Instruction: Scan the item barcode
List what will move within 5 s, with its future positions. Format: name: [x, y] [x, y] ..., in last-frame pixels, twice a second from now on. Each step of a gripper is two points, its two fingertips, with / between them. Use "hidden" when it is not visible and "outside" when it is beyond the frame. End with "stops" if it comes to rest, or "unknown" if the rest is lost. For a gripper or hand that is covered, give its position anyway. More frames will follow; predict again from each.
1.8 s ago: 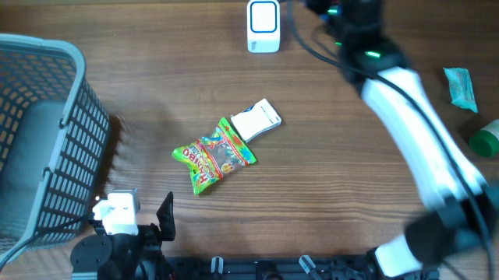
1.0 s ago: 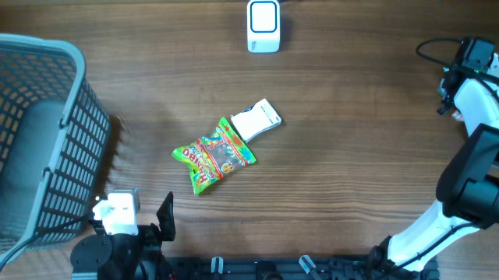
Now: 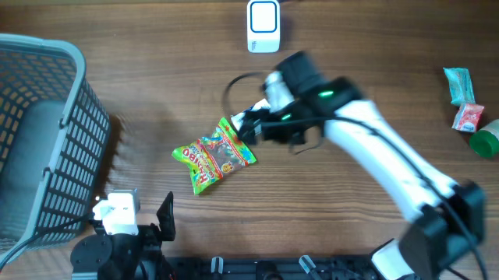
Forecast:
green Haribo candy bag: [214, 156] [214, 156] [217, 156] [251, 164] [272, 148] [272, 121] [280, 123] [293, 125] [284, 40] [256, 2] [267, 14]
right gripper: [244, 137]/[295, 143] [217, 166]/[240, 143] [217, 163]/[231, 150] [249, 162]/[257, 159] [271, 137]/[276, 140] [271, 109]/[274, 114] [278, 112]/[282, 117] [290, 114]/[296, 119] [285, 34]/[288, 41] [256, 9]/[260, 12] [262, 16]/[267, 19]

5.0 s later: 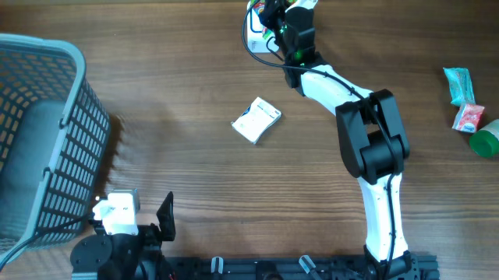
green Haribo candy bag: [267, 14] [305, 14] [427, 95] [448, 107] hidden [451, 104] stops
small white box: [256, 120] [256, 120] [256, 120] [256, 120] [256, 120] hidden [256, 120] [255, 119] [258, 124] [264, 130] [265, 131]
small red and white packet: [468, 117] [468, 117] hidden [484, 124] stops
teal packet: [461, 89] [461, 89] hidden hidden [481, 87] stops
right gripper: [262, 16]/[267, 19] [300, 5]/[306, 9] [418, 90]/[425, 93] [405, 77]/[421, 97] [287, 86]/[322, 121] [227, 123]/[266, 152] [234, 113]/[269, 142] [236, 109]/[268, 136] [239, 117]/[271, 137] [246, 131]/[280, 136] [248, 136]/[282, 134]

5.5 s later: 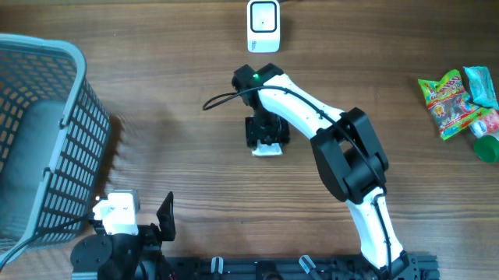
small white box: [267, 137] [267, 109] [247, 73] [223, 69] [235, 57] hidden [235, 11] [245, 17] [259, 16] [267, 12] hidden
right gripper: [252, 143]/[282, 142] [257, 120]/[277, 112] [239, 76]/[262, 77] [213, 77]/[239, 66] [228, 70]/[253, 62] [238, 76]/[258, 83] [228, 18]/[240, 29] [236, 20]/[248, 31] [248, 25]/[258, 24] [253, 26]/[262, 12] outside

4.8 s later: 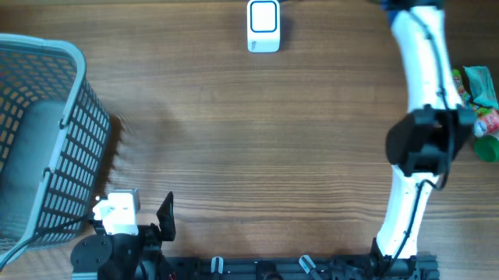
small white box: hidden [477, 12] [443, 53] [436, 61] stops
left gripper: [98, 196]/[171, 192] [98, 196]/[171, 192] [98, 196]/[171, 192] [98, 196]/[171, 192] [98, 196]/[171, 192] [98, 196]/[171, 192] [98, 196]/[171, 192] [98, 196]/[171, 192] [103, 187]/[170, 183] [123, 151]/[168, 144] [118, 151]/[164, 143]
right gripper: outside [477, 26]/[482, 9] [434, 39]/[457, 61] outside outside [416, 130]/[479, 124] [394, 134]/[445, 134] [371, 138]/[411, 144] stops

